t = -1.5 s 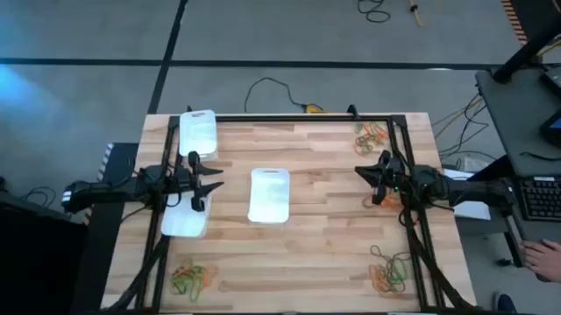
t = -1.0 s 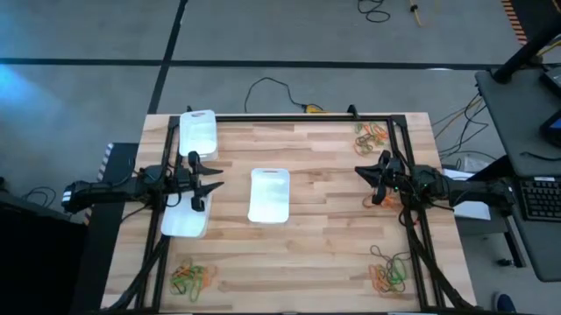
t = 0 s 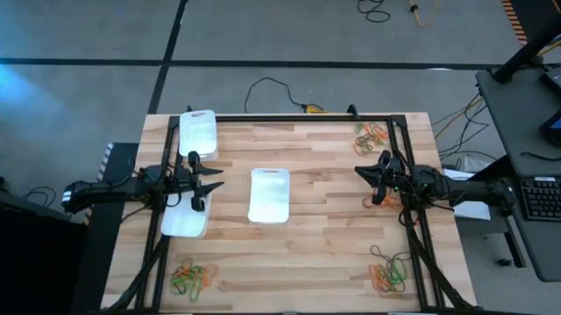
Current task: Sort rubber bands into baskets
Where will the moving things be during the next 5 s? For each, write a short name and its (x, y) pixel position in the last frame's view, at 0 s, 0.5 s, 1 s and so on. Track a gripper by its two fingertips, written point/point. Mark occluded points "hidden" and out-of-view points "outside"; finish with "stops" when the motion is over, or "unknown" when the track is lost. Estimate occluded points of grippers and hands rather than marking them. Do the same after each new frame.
robot's right gripper: (351, 173)/(351, 172) (351, 178)/(351, 178) (352, 180)/(352, 179) (363, 210)/(363, 209) (362, 203)/(369, 201) (363, 197)/(367, 198) (368, 197)/(369, 198) (370, 198)/(373, 199) (366, 195)/(366, 195) (366, 206)/(368, 206) (366, 209)/(373, 209)

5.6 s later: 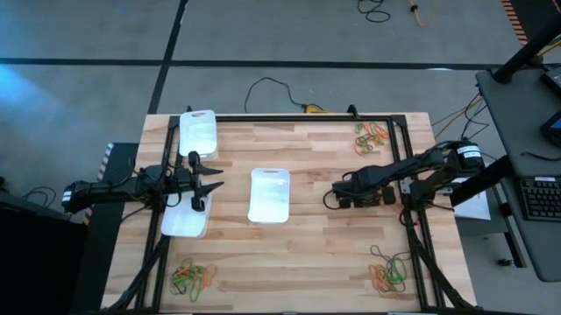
orange rubber band: hidden (375, 199) hidden hidden hidden hidden (274, 201) stops
black rubber band: hidden (376, 199) (376, 199) (376, 199) (376, 199) (376, 199) (376, 199) hidden hidden hidden (354, 207)
robot's left gripper: (224, 173)/(225, 182) (224, 173)/(225, 182) (224, 173)/(225, 182) (224, 173)/(225, 182) (224, 173)/(225, 182) (224, 173)/(225, 182) (224, 173)/(225, 182) (224, 173)/(224, 181) (224, 173)/(224, 181) (222, 170)/(222, 178) (216, 167)/(216, 174)
robot's right gripper: (364, 205)/(367, 204) (368, 200)/(368, 200) (316, 200)/(316, 200) (268, 203)/(268, 203) (267, 202)/(271, 198) (304, 195)/(313, 188) (366, 197)/(377, 196) (378, 210)/(388, 207) (384, 208)/(387, 207) (378, 204)/(378, 204) (344, 214)/(344, 214)

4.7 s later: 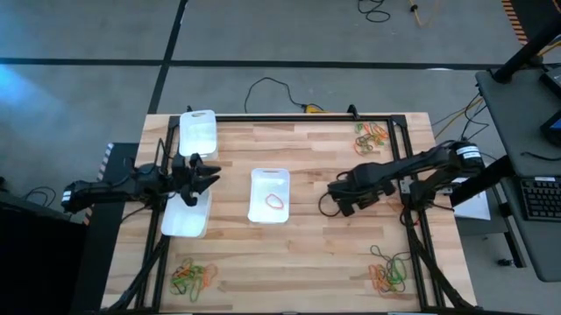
robot's left gripper: (221, 169)/(220, 176) (208, 167)/(208, 175) (190, 162)/(190, 170) (194, 166)/(194, 173) (193, 162)/(193, 169) (196, 164)/(195, 171) (199, 165)/(199, 172) (199, 164)/(197, 171) (198, 171)/(195, 178) stops
robot's right gripper: (364, 204)/(364, 204) (324, 224)/(324, 224) (308, 211)/(308, 211) (316, 215)/(321, 210) (321, 202)/(327, 198) (318, 202)/(322, 200) (315, 202)/(319, 199) (316, 198)/(316, 198) (305, 187)/(305, 187) (266, 186)/(266, 186) (274, 193)/(278, 189)

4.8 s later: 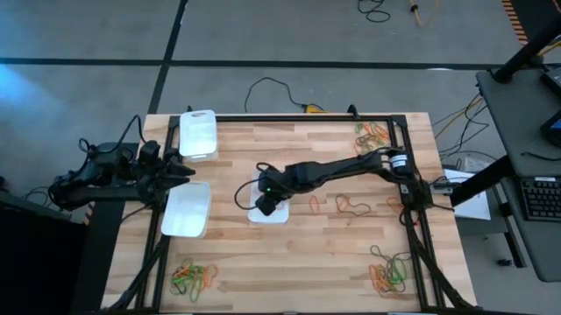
orange rubber band: (315, 205) hidden hidden hidden hidden hidden hidden (273, 199) stops
robot's left gripper: (197, 173)/(192, 180) (196, 171)/(192, 178) (197, 169)/(193, 176) (197, 169)/(193, 176) (196, 168)/(192, 176) (196, 168)/(192, 176) (196, 168)/(192, 175) (195, 167)/(191, 175) (195, 167)/(191, 175) (196, 165)/(192, 173) (204, 160)/(203, 166)
robot's right gripper: (270, 193)/(272, 191) (304, 201)/(310, 194) (308, 212)/(319, 205) (312, 212)/(321, 208) (319, 207)/(319, 207) (270, 192)/(271, 192) (270, 199)/(270, 199) (272, 201)/(277, 198) (299, 177)/(310, 171) (366, 204)/(377, 197) (386, 209)/(391, 197)

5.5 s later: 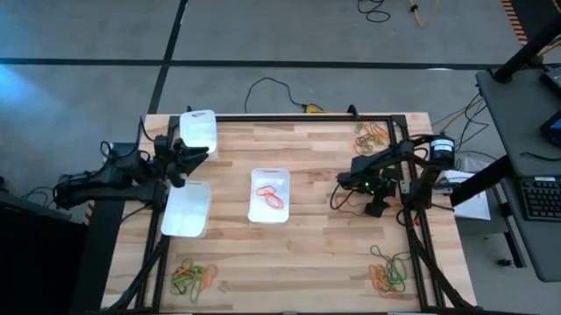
orange rubber band: (394, 205) (390, 202) (387, 200) hidden hidden hidden (260, 204) stops
robot's left gripper: (211, 149)/(211, 154) (218, 147)/(219, 152) (217, 145)/(217, 151) (218, 149)/(219, 155) (221, 160)/(221, 167) (220, 171)/(221, 177) (221, 172)/(223, 177) (222, 171)/(223, 177) (233, 168)/(235, 174) (239, 166)/(240, 173) (239, 167)/(240, 173)
robot's right gripper: (389, 206)/(394, 198) (393, 200)/(394, 200) (378, 192)/(378, 192) (319, 191)/(319, 191) (275, 195)/(275, 195) (269, 202)/(269, 202) (268, 203)/(269, 195) (278, 188)/(280, 176) (318, 196)/(323, 186) (341, 204)/(347, 196) (344, 201)/(352, 194)

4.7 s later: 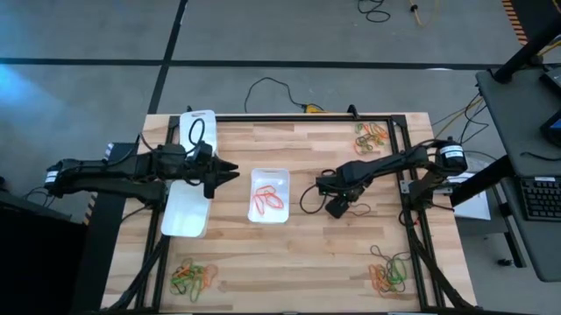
orange rubber band: hidden hidden hidden hidden hidden (348, 198) hidden hidden hidden (271, 199) (271, 199)
robot's left gripper: (239, 167)/(240, 173) (239, 168)/(240, 174) (239, 168)/(240, 174) (239, 168)/(241, 174) (240, 168)/(241, 174) (240, 167)/(241, 173) (230, 163)/(229, 169) (228, 164)/(227, 171) (223, 171)/(223, 177) (222, 168)/(222, 174) (234, 165)/(234, 171)
robot's right gripper: (344, 205)/(351, 198) (347, 199)/(355, 193) (348, 198)/(357, 192) (345, 200)/(353, 194) (347, 196)/(347, 196) (346, 183)/(346, 183) (288, 166)/(288, 166) (271, 185)/(271, 185) (270, 195)/(271, 192) (293, 166)/(299, 156) (345, 145)/(354, 144)

